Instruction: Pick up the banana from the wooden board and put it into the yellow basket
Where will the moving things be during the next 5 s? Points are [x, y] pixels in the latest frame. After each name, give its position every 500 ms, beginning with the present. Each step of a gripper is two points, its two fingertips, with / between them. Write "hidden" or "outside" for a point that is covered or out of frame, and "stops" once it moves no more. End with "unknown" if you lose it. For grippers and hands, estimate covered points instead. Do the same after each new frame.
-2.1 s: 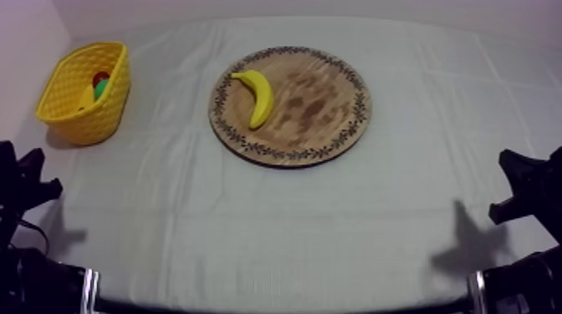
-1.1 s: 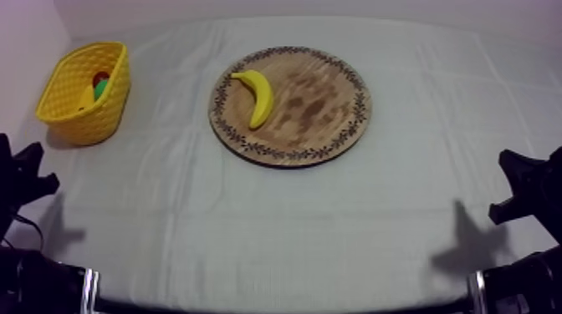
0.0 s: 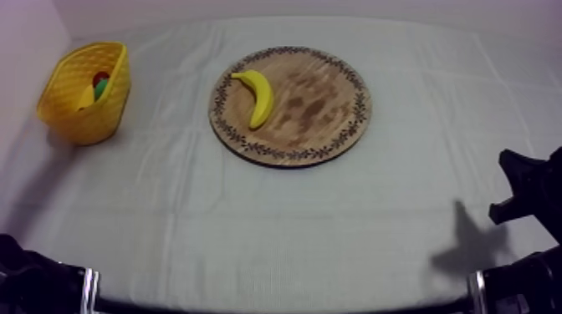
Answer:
yellow banana: [261, 96] [261, 96] [261, 96] [261, 96] [261, 96] [261, 96] [261, 96] [261, 96] [261, 96] [258, 89] [221, 58]
robot's left gripper: outside outside outside [249, 38]/[249, 38] [223, 38]/[266, 32] [213, 50]/[261, 45] [219, 80]/[265, 76] [231, 87]/[273, 82] [240, 93]/[277, 89] [252, 86]/[272, 85] [225, 50]/[244, 48]

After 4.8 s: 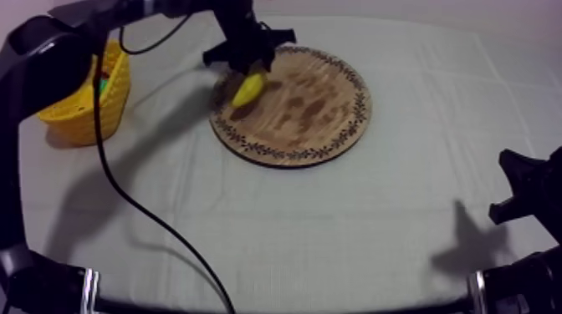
yellow banana: [252, 79] [174, 25] [67, 37] [35, 8] [49, 29] [67, 68] [74, 75] [79, 97] stops
robot's left gripper: [243, 71]/[262, 69] [168, 18]/[189, 13] [64, 24]/[85, 18] outside [45, 21]/[62, 16] [65, 63]/[81, 60] [73, 70]/[91, 67] [60, 63]/[95, 56] [47, 32]/[53, 30] [22, 52]/[23, 52] [31, 130]/[32, 130]

